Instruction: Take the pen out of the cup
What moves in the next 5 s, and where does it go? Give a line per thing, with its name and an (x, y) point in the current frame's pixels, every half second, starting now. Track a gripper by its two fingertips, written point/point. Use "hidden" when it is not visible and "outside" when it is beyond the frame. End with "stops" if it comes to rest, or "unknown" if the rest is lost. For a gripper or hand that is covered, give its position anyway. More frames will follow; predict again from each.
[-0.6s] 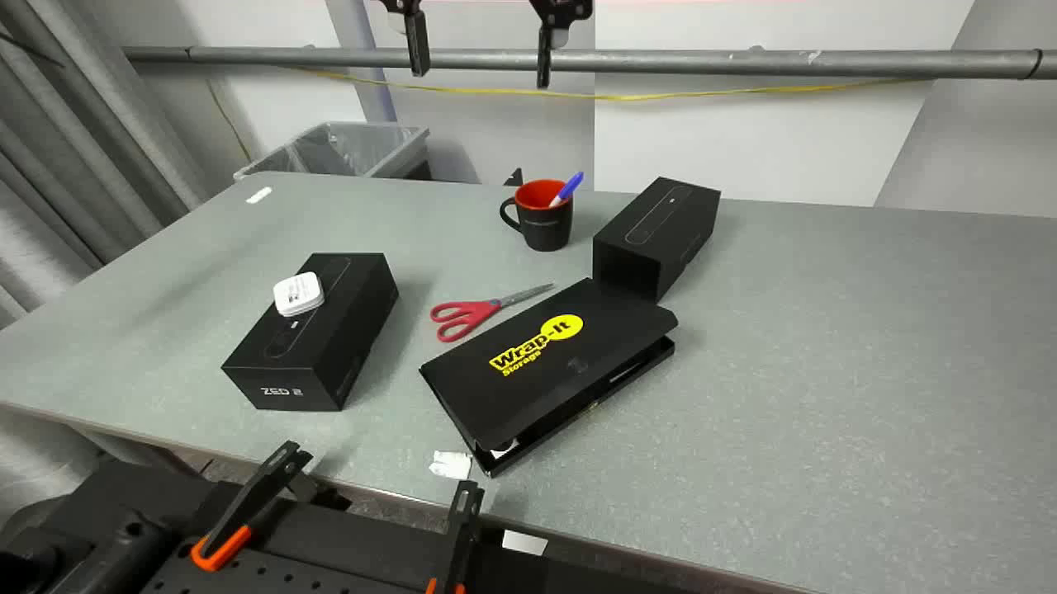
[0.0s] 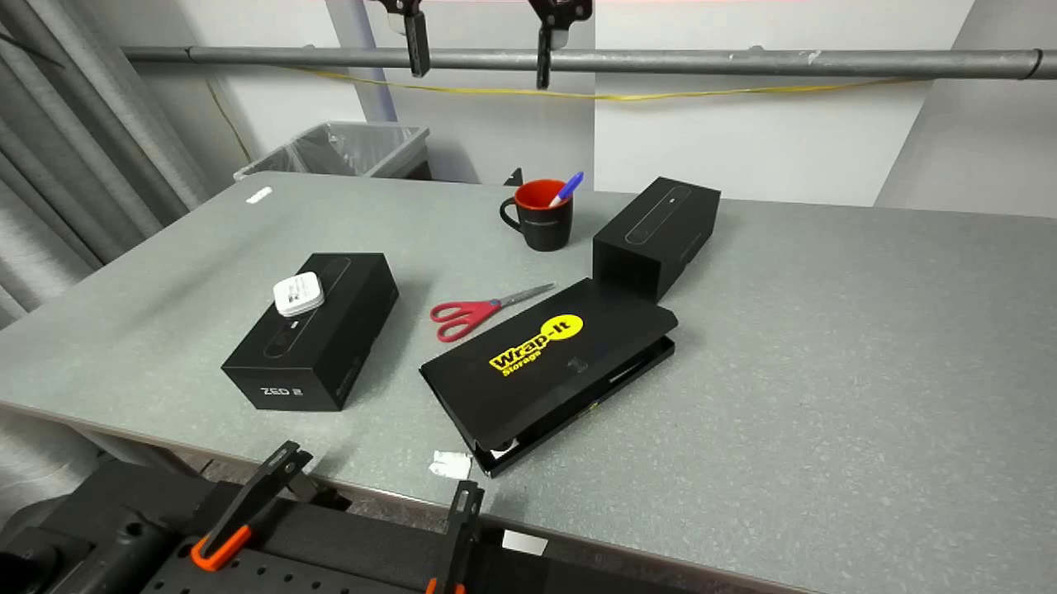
black robot gripper: (420, 74)/(542, 86) (462, 80)/(566, 88) (500, 87)/(586, 92) (512, 108)/(586, 117) (523, 128)/(585, 141) (531, 144)/(585, 159) (536, 155)/(589, 171) (547, 166)/(593, 183) (560, 169)/(591, 181) (572, 171)/(590, 179) (559, 179)/(570, 184)

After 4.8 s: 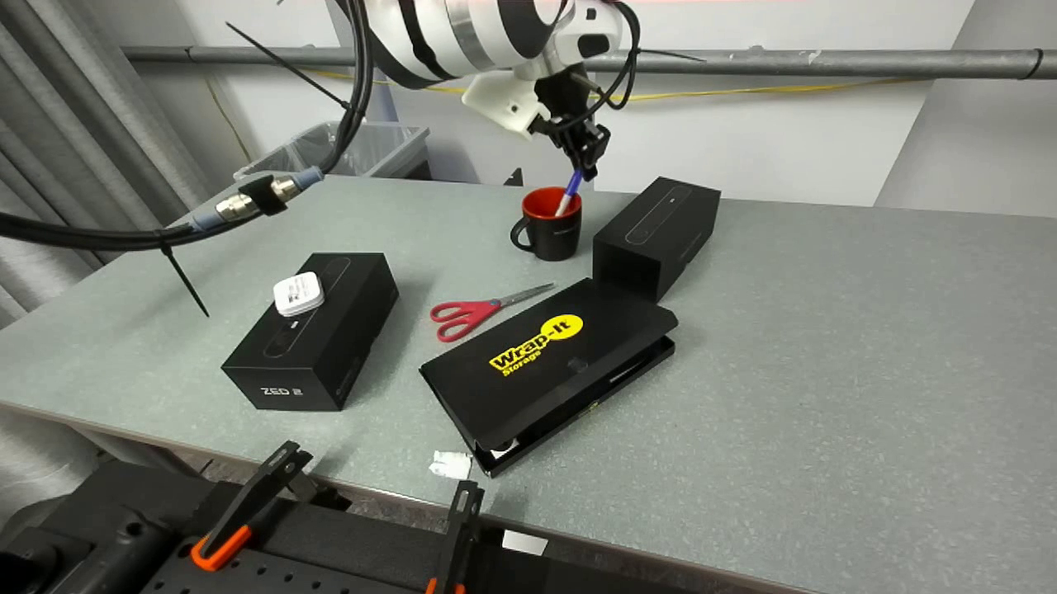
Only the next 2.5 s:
blue-capped marker pen: (563, 203) (516, 219) (469, 236) (433, 253) (440, 266) (441, 266)
black robot gripper: (580, 173)/(590, 178) (529, 188)/(539, 193) (478, 203)/(489, 208) (437, 216)/(452, 220) (434, 214)/(468, 215) (426, 191)/(479, 193)

